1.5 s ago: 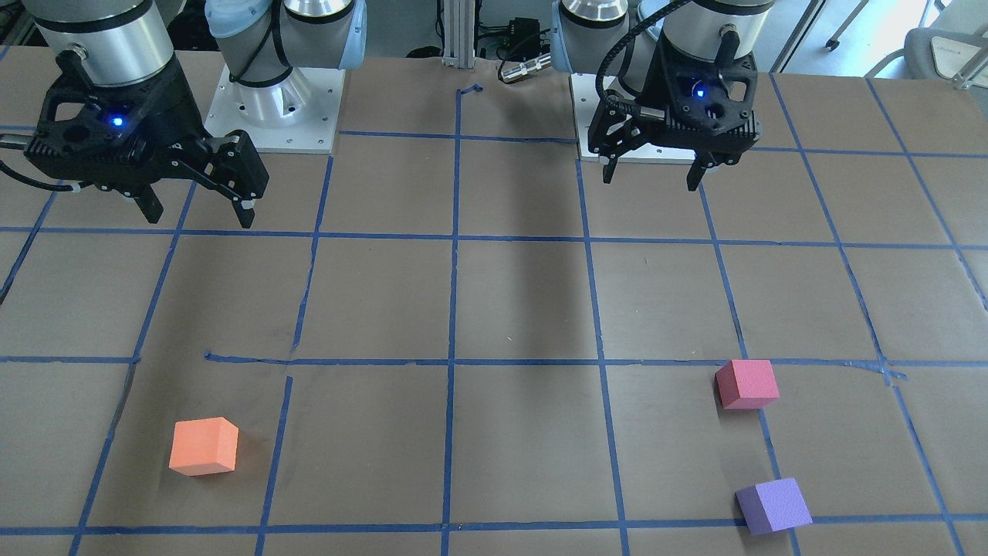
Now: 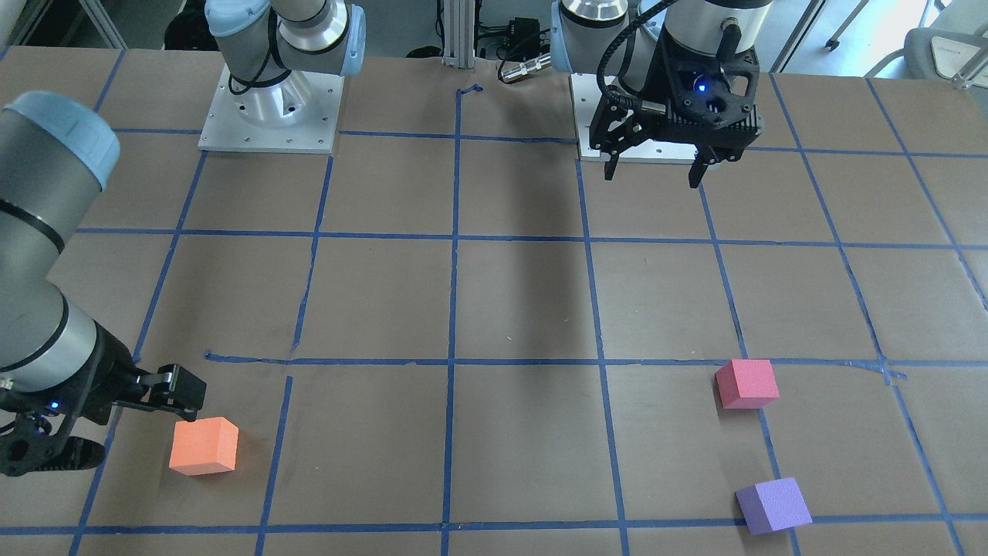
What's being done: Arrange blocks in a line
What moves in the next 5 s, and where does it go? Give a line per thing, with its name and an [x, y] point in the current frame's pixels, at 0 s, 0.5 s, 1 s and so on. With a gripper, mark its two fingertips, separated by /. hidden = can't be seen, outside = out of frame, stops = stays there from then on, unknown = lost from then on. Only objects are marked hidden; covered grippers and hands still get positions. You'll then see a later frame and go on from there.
orange block: [204, 446] [204, 446] [204, 446] [202, 445] [220, 451] [301, 469] [389, 474] [448, 459] hidden hidden hidden
robot's left gripper: [687, 184]/[611, 178] [687, 185]/[611, 178] [687, 185]/[611, 178] [686, 185]/[610, 178] [686, 185]/[610, 179] [690, 186]/[613, 179] [703, 187]/[626, 182] [716, 188]/[639, 184] stops
robot's right gripper: [195, 413]/[113, 416] [213, 462]/[142, 471] [228, 453]/[162, 467] [226, 449]/[173, 460] [227, 452]/[185, 460] [316, 475]/[274, 478] [424, 500]/[382, 494] [487, 475]/[448, 468] [490, 439]/[451, 439] stops

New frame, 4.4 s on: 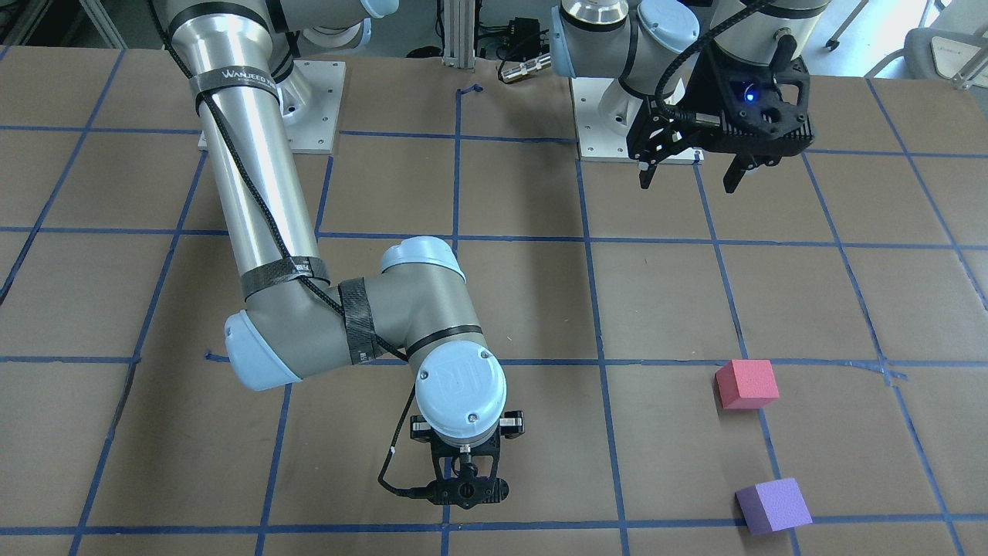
robot's left gripper: [722, 189]/[646, 186] [721, 189]/[644, 186] [721, 189]/[645, 185] [715, 188]/[639, 183] [709, 188]/[634, 182] [709, 198]/[633, 190] [680, 250]/[607, 245] [606, 335]/[536, 333] [534, 401]/[468, 402] [503, 426]/[441, 427] [496, 430]/[436, 432]
robot's right gripper: [489, 433]/[450, 434] [490, 436]/[451, 437] [493, 409]/[427, 412] [409, 307]/[329, 307] [326, 201]/[248, 204] [301, 201]/[219, 203] [294, 202]/[210, 204] [288, 202]/[204, 204] stops

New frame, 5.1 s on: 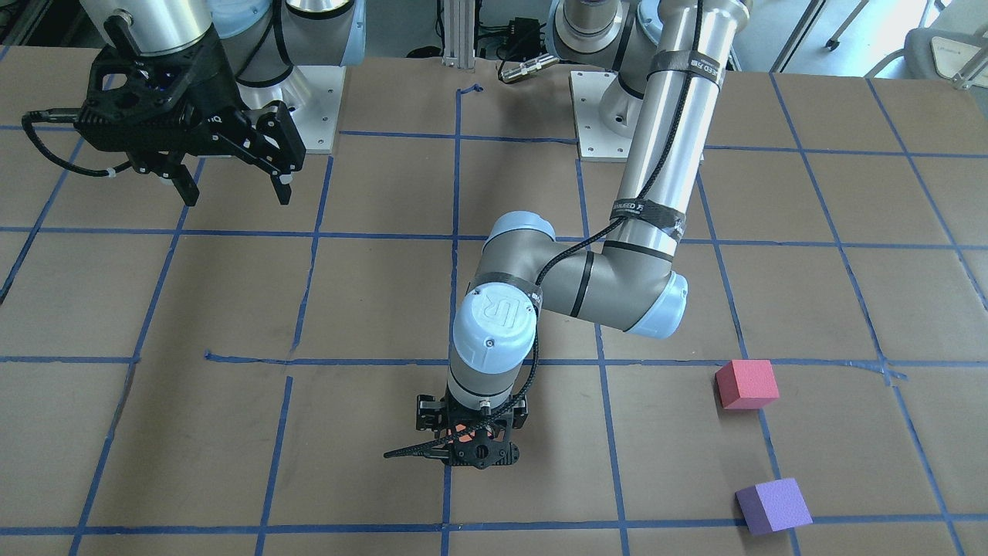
orange block: [471, 429] [483, 432] [551, 437] [656, 435] [750, 429] [758, 436] [766, 443] stops
robot's left gripper: [495, 430]/[436, 432] [485, 437]/[449, 438] [569, 443]/[533, 448] [680, 431]/[644, 434] [771, 429]/[735, 430] [784, 442]/[749, 442] [786, 446]/[752, 446] [783, 444]/[750, 446] [778, 445]/[746, 447] [773, 445]/[742, 446] [782, 449]/[744, 450]

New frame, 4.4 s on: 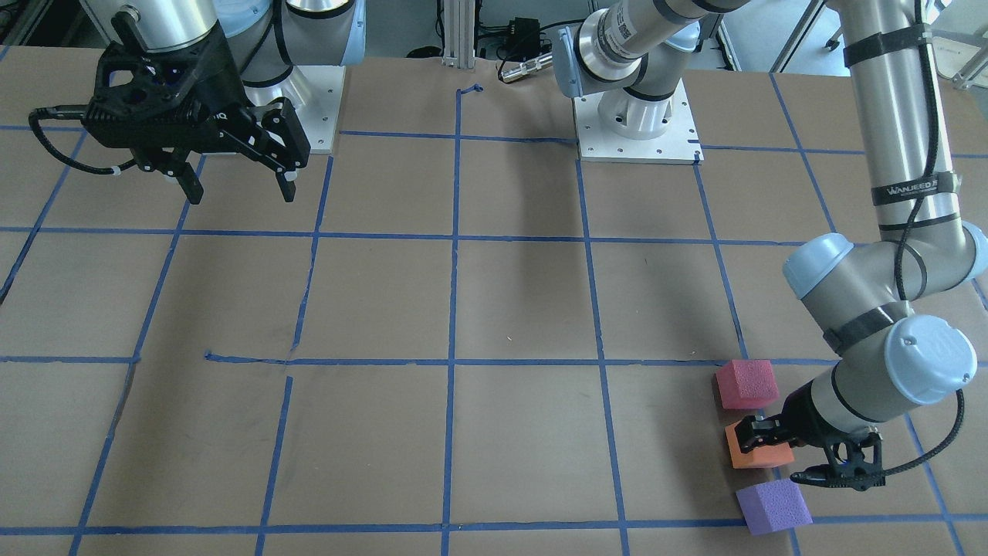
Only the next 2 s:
robot's left gripper: [774, 445]/[743, 446] [781, 448]/[743, 449] [797, 437]/[739, 438] [765, 364]/[695, 361] [712, 243]/[635, 236]

